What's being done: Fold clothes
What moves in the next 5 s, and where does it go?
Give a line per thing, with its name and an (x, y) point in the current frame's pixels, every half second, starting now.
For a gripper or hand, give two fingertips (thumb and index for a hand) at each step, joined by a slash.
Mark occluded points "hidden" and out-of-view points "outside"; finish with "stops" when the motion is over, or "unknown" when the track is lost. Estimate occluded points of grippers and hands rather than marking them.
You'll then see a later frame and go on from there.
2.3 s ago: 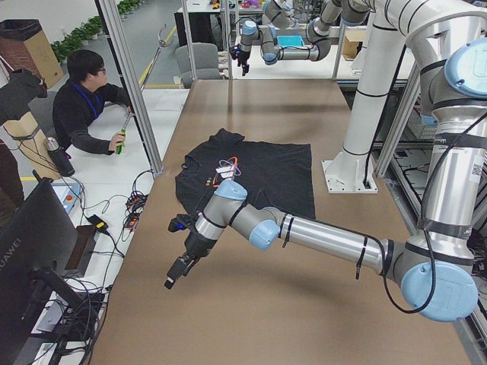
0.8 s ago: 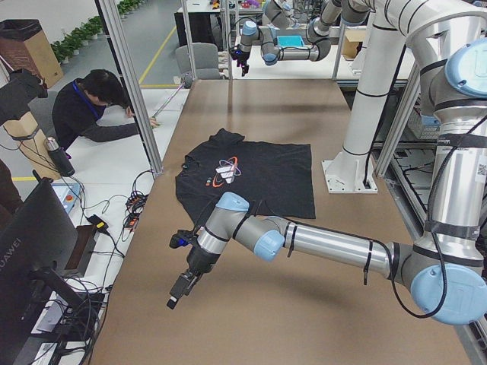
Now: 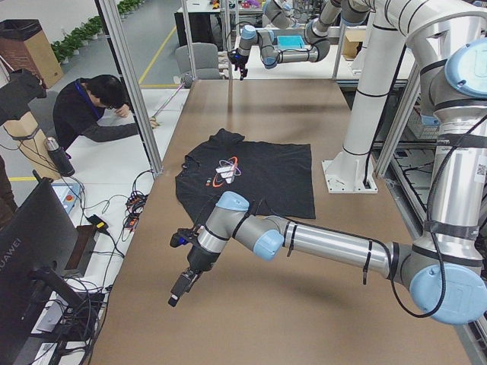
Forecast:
left gripper: (173, 306)/(170, 303) (173, 281)/(170, 278) (174, 256)/(170, 253) (173, 239)/(169, 236) (170, 237)/(167, 234) stops
right gripper: (241, 80)/(243, 78) (236, 92)/(238, 91) (230, 105)/(232, 103) (226, 116)/(228, 114) (223, 125)/(226, 123) (224, 130)/(226, 129) (226, 130)/(228, 129) (225, 129)/(227, 128) (224, 128)/(226, 127) (220, 132)/(222, 131) (215, 137)/(218, 136)
hand on the right: (119, 111)/(116, 113) (121, 109)/(118, 111) (123, 107)/(120, 109) (125, 106)/(123, 109) (126, 107)/(128, 110) (124, 106)/(123, 109) (121, 104)/(117, 106) stops

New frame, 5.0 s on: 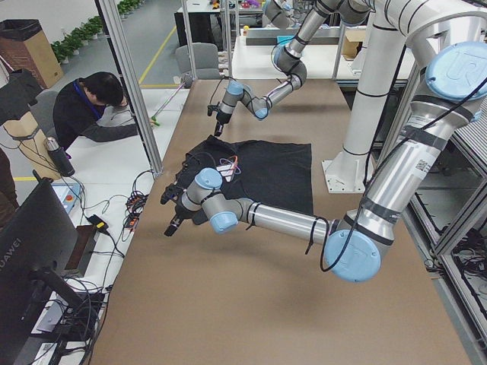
left gripper: (169, 236)/(165, 233) (179, 228)/(176, 226) (190, 221)/(186, 218) (199, 215)/(196, 212) (199, 220)/(195, 217) (199, 224)/(195, 222) (199, 228)/(195, 226) (198, 216)/(195, 214) (198, 204)/(194, 202) (197, 191)/(194, 190) (202, 183)/(199, 181)

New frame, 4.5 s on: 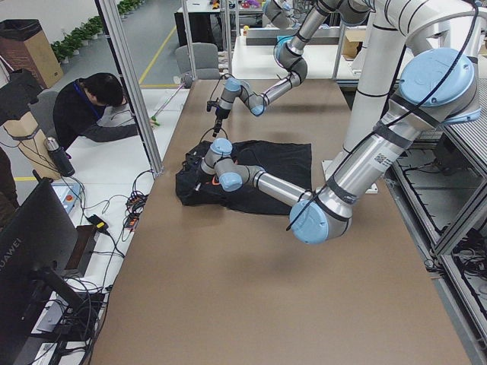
left gripper: (197, 191)/(194, 189) (203, 183)/(200, 181) (208, 176)/(205, 174) (215, 178)/(212, 175) (222, 180)/(219, 177) (231, 184)/(228, 181) (244, 191)/(241, 188) (257, 199)/(254, 196) (266, 206)/(263, 203) (271, 212)/(268, 209) (276, 218)/(273, 216)
right gripper: (214, 137)/(216, 135) (214, 137)/(216, 135) (216, 136)/(218, 134) (228, 131)/(230, 128) (241, 125)/(243, 123) (254, 122)/(255, 120) (268, 126)/(269, 123) (282, 129)/(283, 127) (292, 134)/(294, 131) (300, 138)/(302, 136) (308, 143)/(310, 140)

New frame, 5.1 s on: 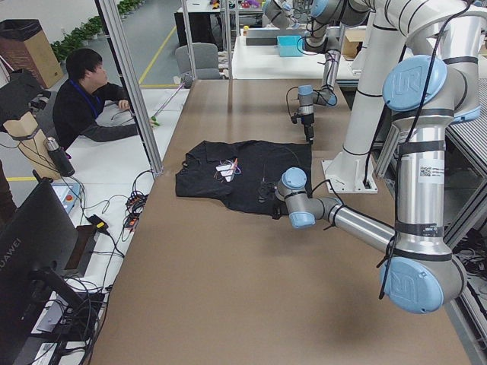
left gripper: (277, 219)/(274, 217) (277, 219)/(274, 217) (278, 219)/(275, 217) (279, 218)/(276, 216) (280, 217)/(277, 215) (289, 216)/(286, 214) (301, 215)/(298, 212) (310, 221)/(307, 219) (312, 223)/(309, 221) (314, 224)/(311, 222) (314, 217)/(311, 216)
right gripper: (310, 144)/(312, 141) (310, 145)/(313, 144) (310, 144)/(312, 144) (308, 143)/(311, 142) (307, 142)/(309, 141) (305, 141)/(308, 140) (303, 139)/(306, 139) (303, 139)/(305, 138) (303, 139)/(305, 138) (302, 139)/(304, 138) (300, 136)/(302, 135)
hand on the right: (122, 104)/(120, 108) (125, 106)/(126, 110) (123, 100)/(125, 103) (118, 89)/(118, 89) (113, 78)/(111, 75) (110, 75)/(108, 71) stops

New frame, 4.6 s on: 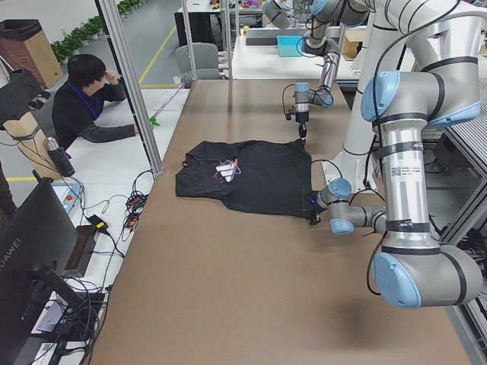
black T-shirt: (247, 176) (248, 175) (248, 174) (258, 170) (270, 166) (275, 166) (268, 168) (257, 171) (252, 171) (250, 171) (247, 172)
left gripper: (314, 224)/(311, 223) (314, 215)/(311, 213) (314, 205)/(311, 204) (321, 182)/(318, 181) (330, 157)/(328, 155) (333, 152)/(331, 150) (312, 158)/(309, 157) (283, 166)/(281, 164) (261, 175)/(259, 173) (245, 184)/(243, 182) (232, 192)/(230, 190)
right gripper: (302, 139)/(304, 138) (299, 134)/(301, 133) (296, 129)/(298, 128) (303, 118)/(305, 117) (311, 106)/(313, 105) (312, 104)/(314, 103) (294, 106)/(296, 106) (272, 109)/(274, 108) (258, 113)/(260, 112) (249, 116)/(251, 115) (240, 118)/(242, 117)
hand on the left: (145, 123)/(149, 126) (145, 123)/(149, 126) (145, 123)/(149, 126) (145, 123)/(149, 126) (145, 123)/(149, 126) (145, 123)/(149, 126) (139, 118)/(143, 122) (131, 112)/(136, 117) (127, 109)/(132, 114) stops
hand on the right: (107, 77)/(104, 72) (108, 76)/(105, 72) (109, 76)/(106, 72) (114, 78)/(112, 73) (120, 80)/(119, 75) (121, 79)/(120, 75) (122, 90)/(122, 89) (122, 105)/(124, 108) (121, 111)/(124, 115) stops

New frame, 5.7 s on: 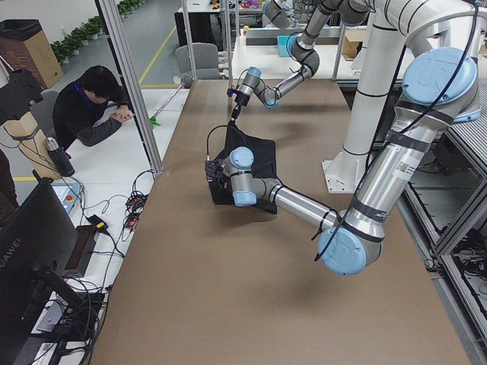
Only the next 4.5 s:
left gripper: (223, 189)/(221, 187) (222, 190)/(219, 188) (221, 192)/(217, 189) (219, 193)/(215, 190) (217, 192)/(213, 189) (214, 192)/(210, 189) (211, 191)/(208, 188) stops
right gripper: (231, 121)/(234, 120) (230, 123)/(232, 122) (228, 125)/(231, 124) (230, 126)/(234, 125) (239, 127)/(244, 127) (253, 134)/(258, 134) (267, 141)/(272, 141) (270, 141)/(273, 141) (275, 140)/(277, 140) (280, 139)/(282, 139)

